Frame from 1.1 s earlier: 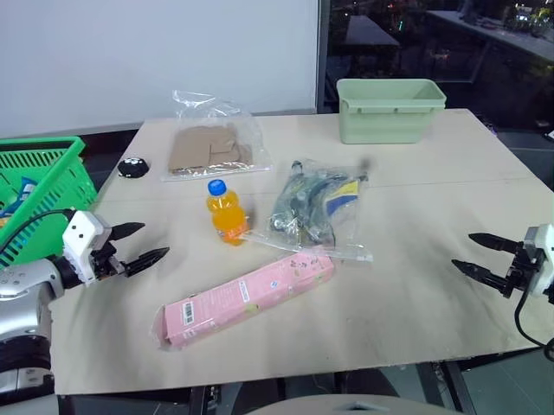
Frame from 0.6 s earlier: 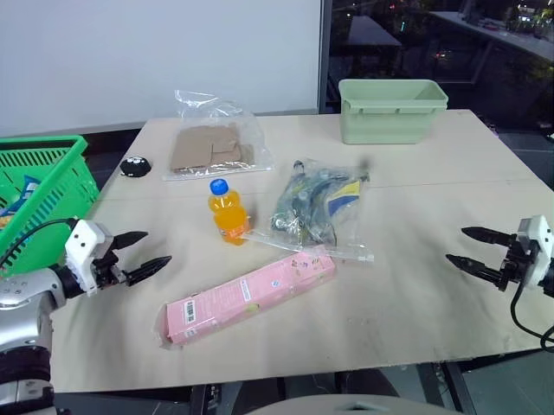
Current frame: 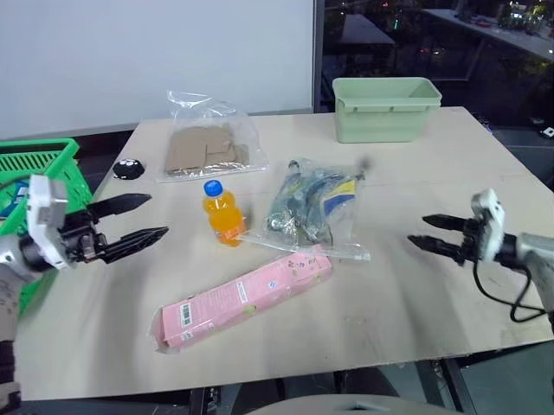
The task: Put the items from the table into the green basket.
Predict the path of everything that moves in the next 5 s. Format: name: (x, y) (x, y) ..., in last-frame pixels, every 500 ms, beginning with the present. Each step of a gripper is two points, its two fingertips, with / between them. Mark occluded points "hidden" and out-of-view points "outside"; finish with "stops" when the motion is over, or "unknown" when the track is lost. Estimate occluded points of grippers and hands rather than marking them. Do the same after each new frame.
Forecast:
clear plastic bag of wrappers: (312, 206) (317, 206) (317, 204) (378, 190) (458, 183) (498, 211) (506, 229) (511, 232) (514, 234) (517, 236) (519, 238)
long pink box: (243, 298) (249, 296) (251, 295) (250, 295) (244, 297) (234, 301) (234, 302) (238, 298) (242, 295) (246, 294) (250, 289)
orange soda bottle: (223, 214) (231, 212) (234, 210) (232, 211) (225, 214) (214, 219) (214, 219) (220, 215) (224, 213) (227, 212) (229, 212)
left gripper: (151, 196)/(169, 228) (150, 191)/(164, 232) (145, 198)/(160, 239) (165, 183)/(179, 228) (189, 169)/(201, 215) (201, 165)/(211, 210) (207, 191)/(218, 233) (205, 247)/(214, 295) (208, 280)/(215, 327) (217, 289)/(224, 330) (221, 289)/(228, 322)
right gripper: (422, 218)/(407, 237) (345, 208)/(349, 213) (331, 206)/(334, 210) (396, 174)/(399, 179) (486, 152)/(489, 158) outside (460, 182)/(444, 208) (438, 220)/(436, 258) (418, 240)/(426, 287) (409, 231)/(418, 281) (405, 225)/(414, 276)

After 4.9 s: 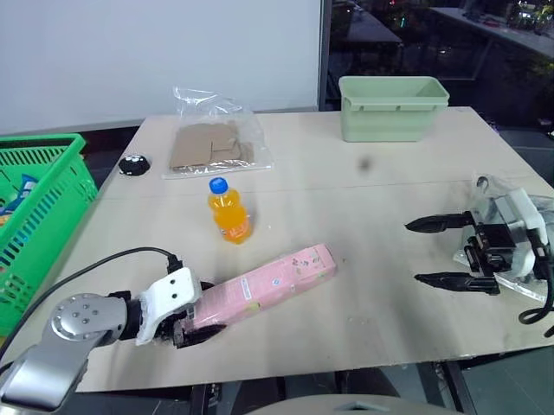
clear plastic bag of wrappers: (518, 238) (519, 239) (522, 241) (526, 244) (533, 252) (532, 251) (526, 247) (524, 245) (524, 245) (522, 243) (534, 253)
long pink box: (248, 292) (255, 277) (247, 56) (9, 39) (2, 108) hidden hidden hidden hidden hidden hidden
orange soda bottle: (229, 212) (230, 211) (232, 210) (236, 208) (247, 206) (245, 206) (239, 208) (237, 209) (239, 209) (83, 133) (10, 216)
left gripper: (222, 290)/(227, 325) (218, 286)/(233, 310) (218, 114)/(252, 122) (4, 117)/(36, 117) outside (55, 155)/(106, 146) (216, 202)/(245, 218) (227, 196)/(260, 206) (229, 195)/(258, 200) (62, 124)/(102, 124) (0, 173)/(13, 155)
right gripper: (404, 226)/(414, 277) (409, 222)/(416, 271) (417, 150)/(424, 201) (380, 137)/(376, 184) (380, 141)/(374, 183) (383, 143)/(376, 185) (391, 157)/(385, 198) (395, 170)/(387, 208) (390, 168)/(383, 207) (394, 129)/(401, 173) (387, 131)/(395, 175)

